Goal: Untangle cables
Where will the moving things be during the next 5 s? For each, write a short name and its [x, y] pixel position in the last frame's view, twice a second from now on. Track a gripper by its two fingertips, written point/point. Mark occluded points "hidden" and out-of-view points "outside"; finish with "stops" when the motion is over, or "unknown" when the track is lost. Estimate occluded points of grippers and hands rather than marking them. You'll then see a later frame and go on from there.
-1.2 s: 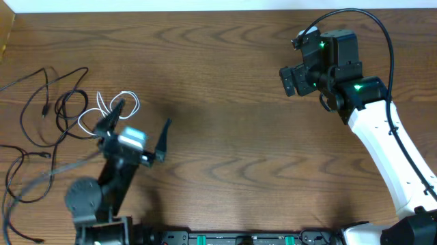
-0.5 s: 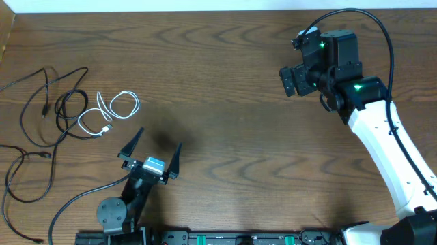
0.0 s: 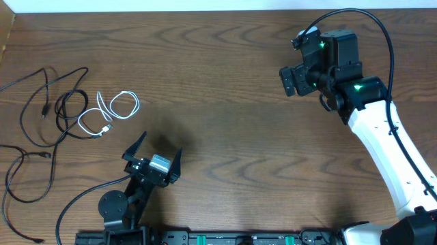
robot's right gripper: [282, 73]/[315, 59] [282, 73]/[315, 59] [282, 73]/[315, 59] [282, 75]/[315, 61] [281, 85]/[314, 72] [289, 106]/[324, 94] [305, 130]/[341, 120] [320, 137]/[357, 133] [324, 138]/[362, 135] stops

